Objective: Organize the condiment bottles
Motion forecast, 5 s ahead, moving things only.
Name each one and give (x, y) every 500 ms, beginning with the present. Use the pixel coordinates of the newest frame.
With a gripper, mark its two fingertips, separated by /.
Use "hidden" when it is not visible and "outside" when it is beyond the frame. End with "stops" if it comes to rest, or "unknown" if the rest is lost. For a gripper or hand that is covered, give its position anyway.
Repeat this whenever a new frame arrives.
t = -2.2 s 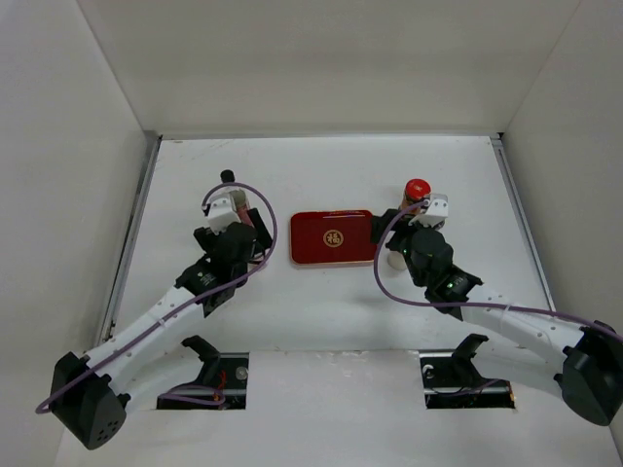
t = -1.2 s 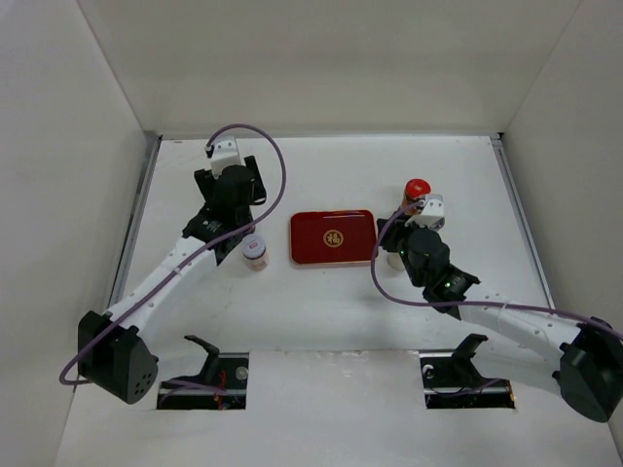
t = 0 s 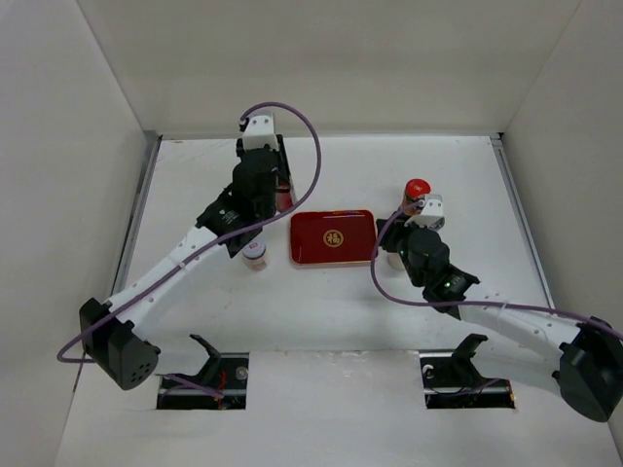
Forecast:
tall clear bottle with black cap: (277, 181) (308, 197) stops
white shaker with black cap: (400, 248) (400, 248) (400, 248) (400, 248) (400, 248) (398, 247) (382, 236) (340, 209) (336, 211) stops
robot's left gripper: (265, 152)/(278, 151) (301, 167)/(313, 168) (302, 171)/(314, 171) (284, 168)/(323, 169) (257, 219)/(292, 216) (261, 235)/(293, 231) (264, 234)/(293, 232) (262, 234)/(292, 232) (264, 235)/(293, 233) (265, 236)/(295, 234) (278, 239)/(307, 241)
robot's right gripper: (377, 219)/(389, 220) (381, 216)/(392, 216) (378, 215)/(396, 217) (380, 218)/(410, 221) (396, 234)/(430, 240) (392, 236)/(419, 239) (375, 210)/(399, 212) (333, 201)/(355, 202) (327, 198)/(351, 198) (363, 193)/(376, 195) (420, 206)/(454, 218)

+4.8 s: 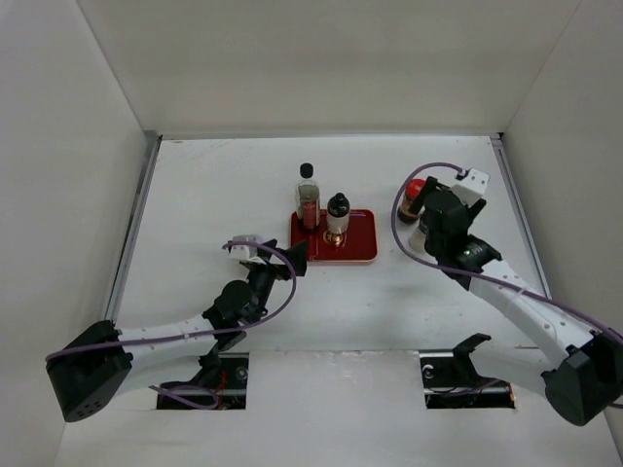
white shaker with grey lid: (425, 231) (425, 231) (419, 228) (367, 204) (364, 208) stops
sauce jar with red lid: (414, 199) (414, 199) (414, 199) (414, 199) (414, 199) (414, 199) (414, 199) (403, 221) (353, 231) stops
robot's left gripper: (276, 239)/(305, 240) (279, 240)/(308, 242) (279, 240)/(309, 242) (280, 241)/(309, 243) (279, 241)/(309, 243) (279, 242)/(309, 244) (279, 243)/(309, 244) (279, 242)/(309, 244) (279, 241)/(309, 242) (276, 240)/(306, 241) (256, 225)/(291, 219)
robot's right gripper: (423, 194)/(453, 207) (419, 213)/(449, 223) (414, 214)/(438, 220) (363, 190)/(386, 192) (353, 193)/(381, 195) (407, 172)/(439, 184) (401, 191)/(428, 198) (393, 209)/(420, 212) (342, 220)/(368, 218) (335, 220)/(365, 218) (363, 201)/(396, 202)

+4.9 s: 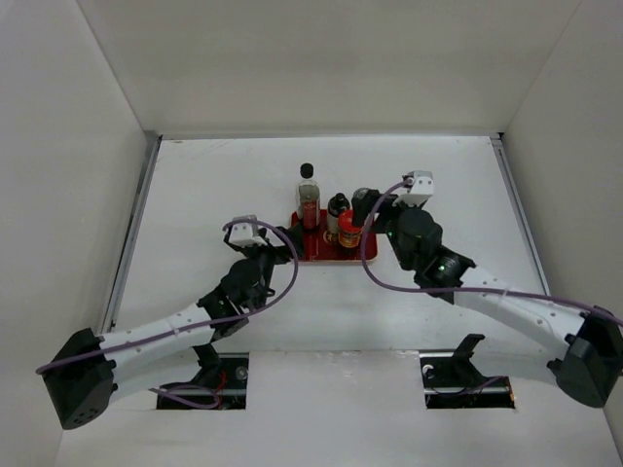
robot's left gripper: (265, 227)/(298, 223) (234, 236)/(269, 230) (240, 242)/(268, 238) (245, 241)/(267, 238) (246, 242)/(268, 239) (251, 240)/(273, 238) (279, 219)/(302, 219) (308, 224)/(329, 226) (302, 216)/(338, 218) (258, 222)/(295, 217) (229, 237)/(265, 227)
robot's right gripper: (354, 198)/(387, 199) (371, 222)/(402, 223) (369, 220)/(399, 221) (369, 221)/(400, 223) (369, 220)/(399, 222) (369, 221)/(399, 223) (369, 221)/(399, 223) (372, 220)/(401, 222) (373, 220)/(402, 223) (398, 219)/(408, 221) (448, 209)/(456, 216)

